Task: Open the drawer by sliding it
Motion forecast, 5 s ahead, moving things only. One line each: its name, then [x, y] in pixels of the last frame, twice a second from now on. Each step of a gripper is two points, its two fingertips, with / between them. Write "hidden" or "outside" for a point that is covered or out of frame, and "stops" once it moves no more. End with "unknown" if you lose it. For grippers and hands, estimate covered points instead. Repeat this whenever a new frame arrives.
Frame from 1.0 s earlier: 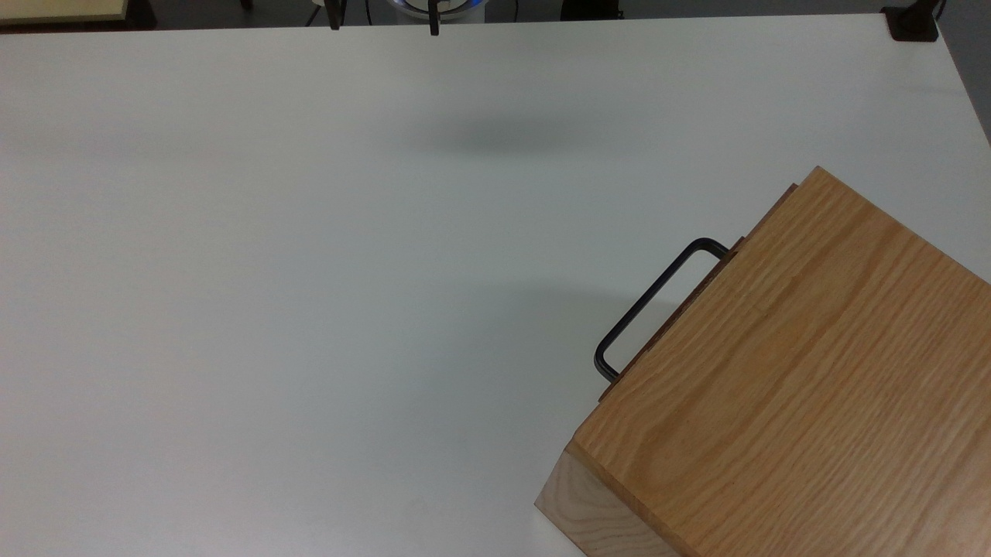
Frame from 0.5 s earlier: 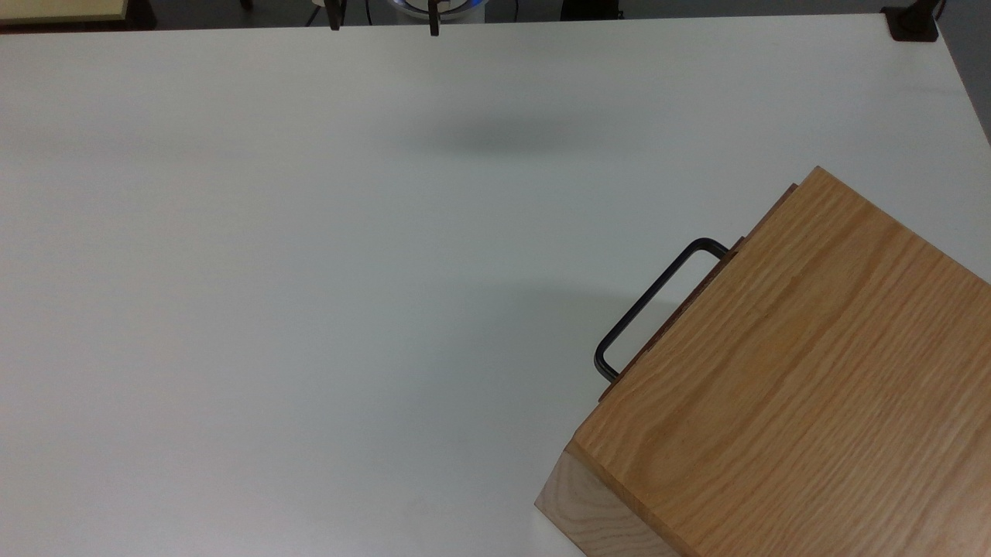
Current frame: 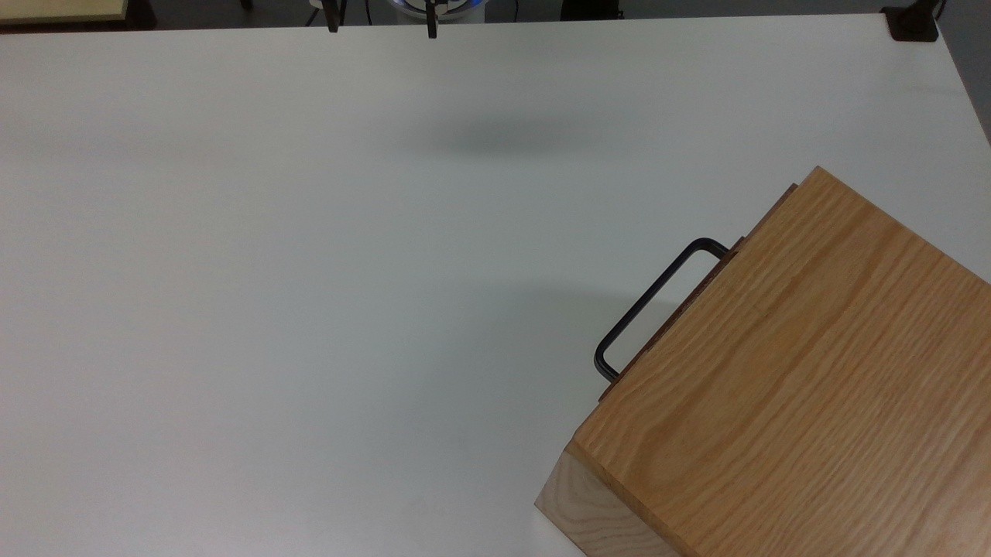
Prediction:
wooden drawer with black handle: [799, 415] [799, 415] [799, 415] [799, 415] [799, 415] [797, 412] [780, 399] [733, 362] [655, 303] [599, 268] [546, 254]
gripper: [341, 32]/[431, 37] [375, 72]/[454, 96] [500, 157]/[563, 187] [577, 248]/[626, 266] [615, 280]/[663, 296] [647, 305]/[666, 311] [644, 302]/[654, 305] [594, 265]/[603, 269] [517, 206]/[525, 209] [467, 175]/[474, 179] [413, 159]/[420, 162]

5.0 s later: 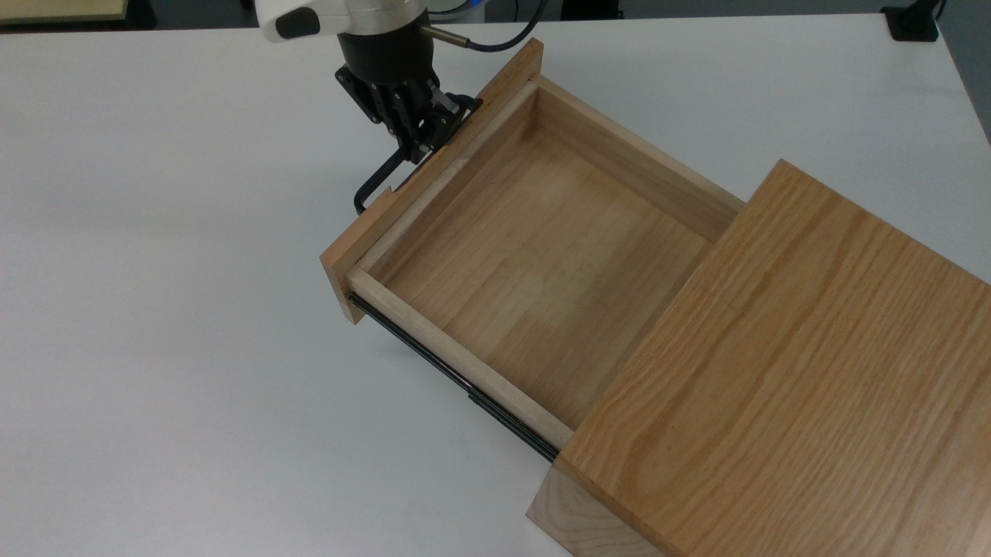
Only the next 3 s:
wooden drawer with black handle: [547, 254] [534, 251] [516, 241] stops
wooden cabinet: [811, 424] [810, 422] [791, 407] stops
gripper: [413, 159]/[421, 162] [399, 157]/[406, 160] [376, 145]/[391, 151] [321, 104]/[389, 133] [317, 62]/[388, 89] [322, 9]/[395, 34] [321, 17]/[409, 30]

